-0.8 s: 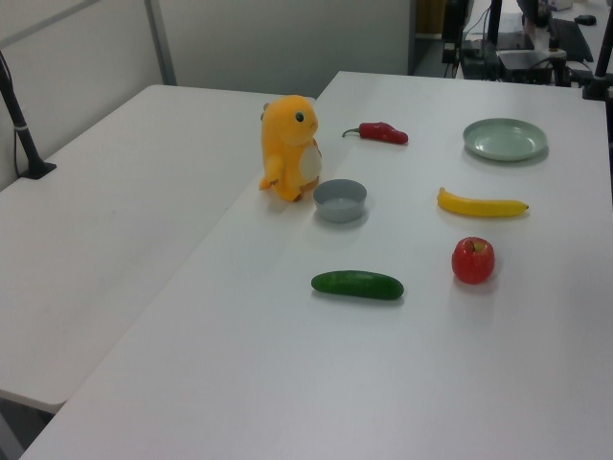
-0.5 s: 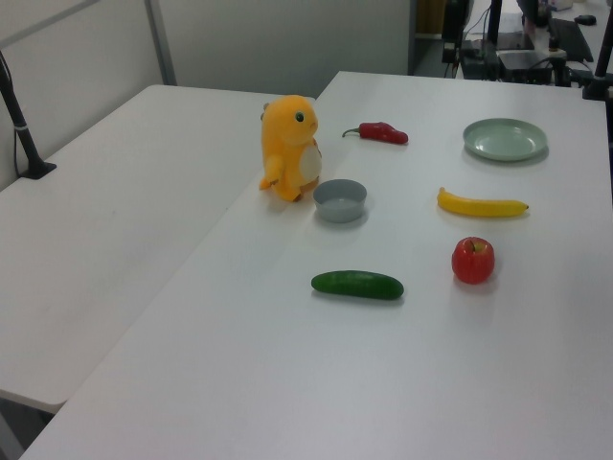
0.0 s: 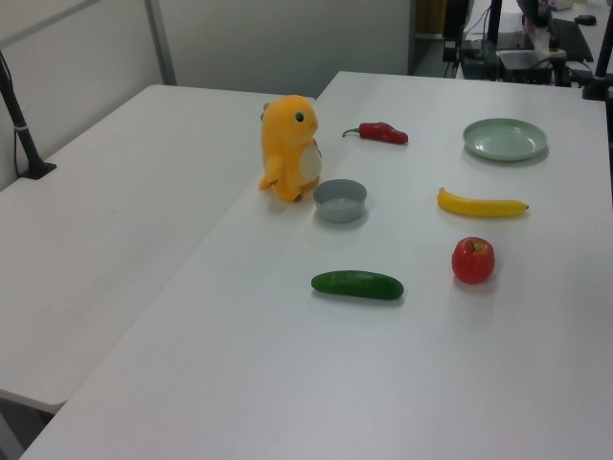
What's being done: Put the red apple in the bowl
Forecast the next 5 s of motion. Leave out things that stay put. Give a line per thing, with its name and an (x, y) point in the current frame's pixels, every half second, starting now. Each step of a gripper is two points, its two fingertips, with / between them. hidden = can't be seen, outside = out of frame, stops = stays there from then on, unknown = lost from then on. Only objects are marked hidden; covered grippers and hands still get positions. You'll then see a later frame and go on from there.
red apple: (473, 260) (473, 260) (473, 260) (473, 260) (473, 260) (472, 258) (457, 234) (403, 165) (350, 167) (336, 180) (336, 190)
robot gripper: (449, 61)/(451, 50) (490, 126)/(477, 106) (506, 208)/(487, 180) (498, 246)/(479, 216) (481, 264)/(464, 232) (482, 274)/(465, 243) (465, 247)/(451, 220) (406, 176)/(402, 154) (350, 178)/(351, 156) (335, 191)/(338, 168) (333, 197)/(338, 173)

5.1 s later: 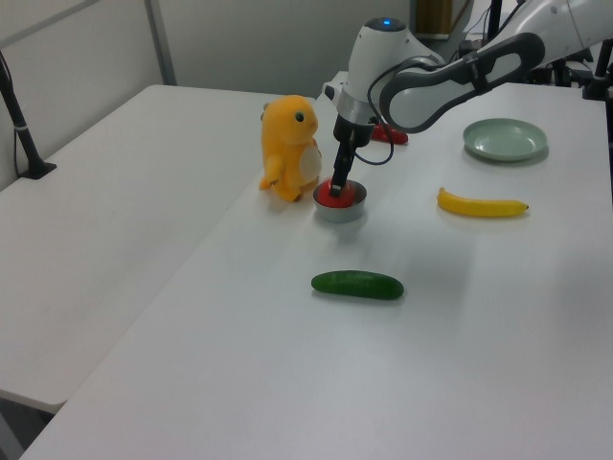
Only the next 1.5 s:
robot gripper: (333, 196)/(338, 172) (337, 156)/(342, 136) (412, 81)/(413, 66) (471, 78)/(466, 63)

